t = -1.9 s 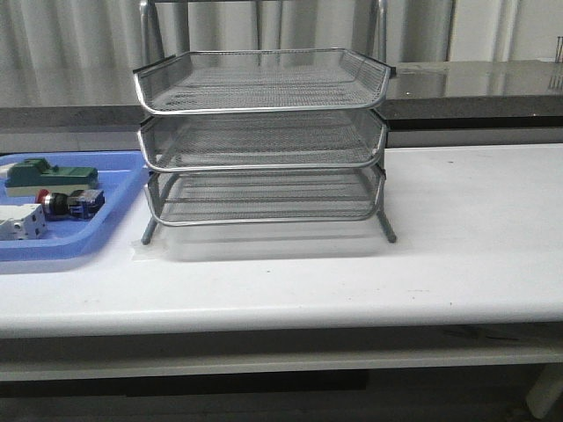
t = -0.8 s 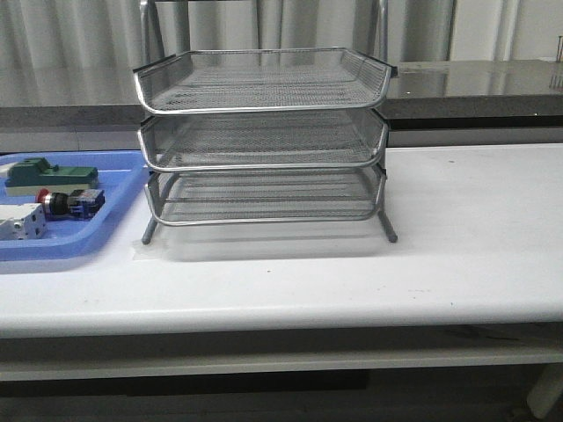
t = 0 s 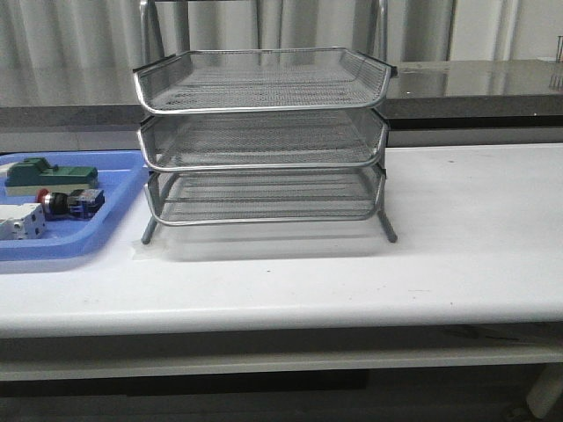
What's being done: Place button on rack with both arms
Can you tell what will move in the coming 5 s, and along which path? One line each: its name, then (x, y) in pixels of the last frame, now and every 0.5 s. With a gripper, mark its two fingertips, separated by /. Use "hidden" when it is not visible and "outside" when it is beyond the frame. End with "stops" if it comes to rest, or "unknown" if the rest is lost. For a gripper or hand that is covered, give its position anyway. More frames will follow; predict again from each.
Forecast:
robot's right gripper: outside outside (472, 107)/(518, 135) (421, 124)/(460, 146) (375, 139)/(411, 160) (361, 153)/(395, 173) (362, 144)/(396, 165) (361, 153)/(393, 175) (358, 154)/(386, 176) (361, 153)/(377, 167) (360, 157)/(373, 167)

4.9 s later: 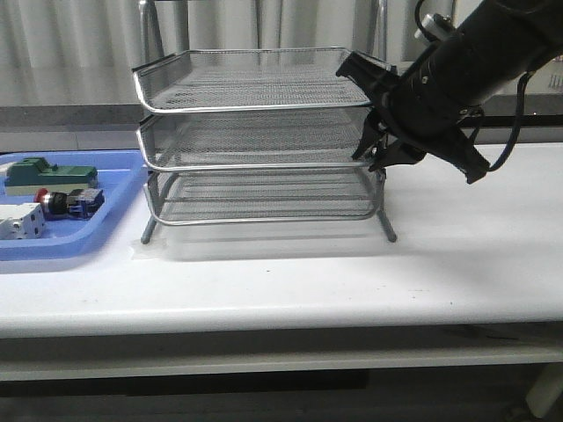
silver mesh rack tray: (263, 141) (262, 144) (268, 162) (270, 181) (268, 186) (267, 187) stops
robot's right gripper: (361, 156)/(373, 166) (370, 171)/(383, 180) (404, 198)/(419, 208) (443, 234)/(456, 241) (444, 231)/(471, 244) (454, 200)/(528, 228) outside outside outside outside outside

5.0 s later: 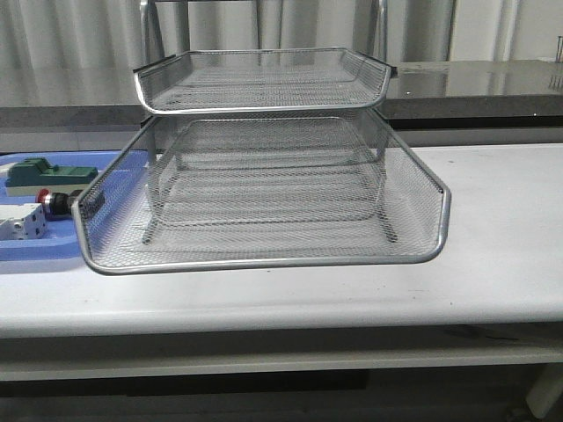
robot's left gripper: outside outside outside outside outside outside (21, 57)/(54, 78) (42, 133)/(63, 156) (45, 163)/(62, 187) (48, 157)/(66, 182) (51, 153)/(66, 180)

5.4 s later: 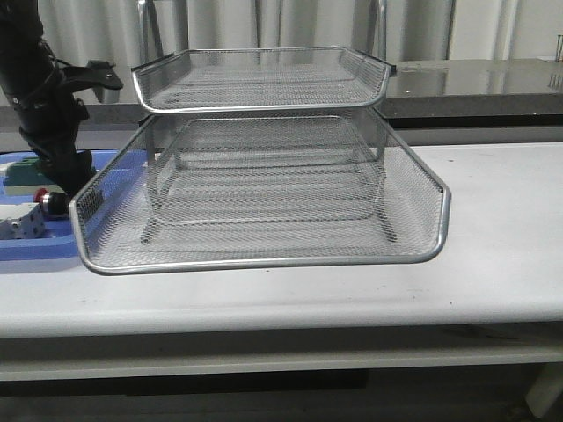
red-capped push button: (70, 204) (70, 204) (69, 204) (68, 191) (64, 122) (44, 42) (43, 4) (178, 35) (245, 134) (252, 185) (253, 193)
robot's left gripper: (54, 169)/(67, 196) (57, 193)/(69, 220) (58, 198)/(69, 221) (59, 205)/(65, 218) (55, 117)/(67, 126) (32, 27)/(48, 35) outside (197, 27)/(212, 33) (256, 143)/(270, 153) (260, 177)/(275, 189) (256, 173)/(282, 194)

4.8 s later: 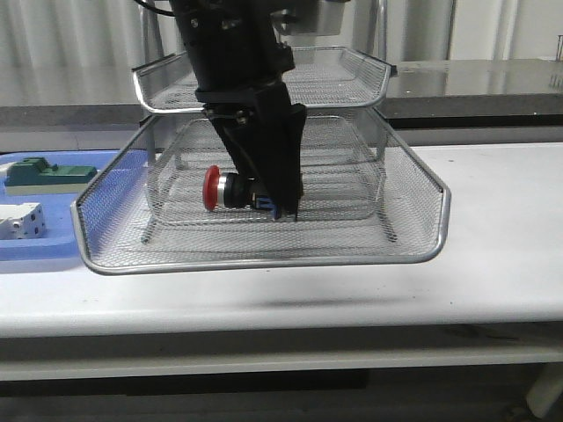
robot's left gripper: (256, 173)/(280, 194) (274, 135)/(304, 151) outside outside outside outside outside outside outside stops
robot's right gripper: outside outside outside outside outside outside outside outside outside outside (450, 274)/(450, 274)

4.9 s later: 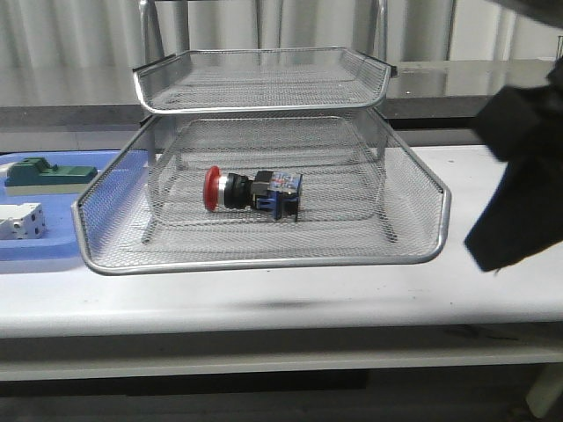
red-capped push button: (253, 193) (253, 193) (254, 192) (254, 182) (255, 154) (255, 136) stops
silver mesh rack tray: (263, 189) (263, 189) (263, 189) (264, 179) (263, 154) (262, 139) stops
robot's right gripper: (486, 254)/(486, 254) (341, 325)/(341, 325) (289, 322)/(289, 322) (291, 269)/(291, 269) (302, 209)/(302, 209) (294, 189)/(294, 189) (324, 159)/(324, 159) (517, 65)/(517, 65) outside outside outside

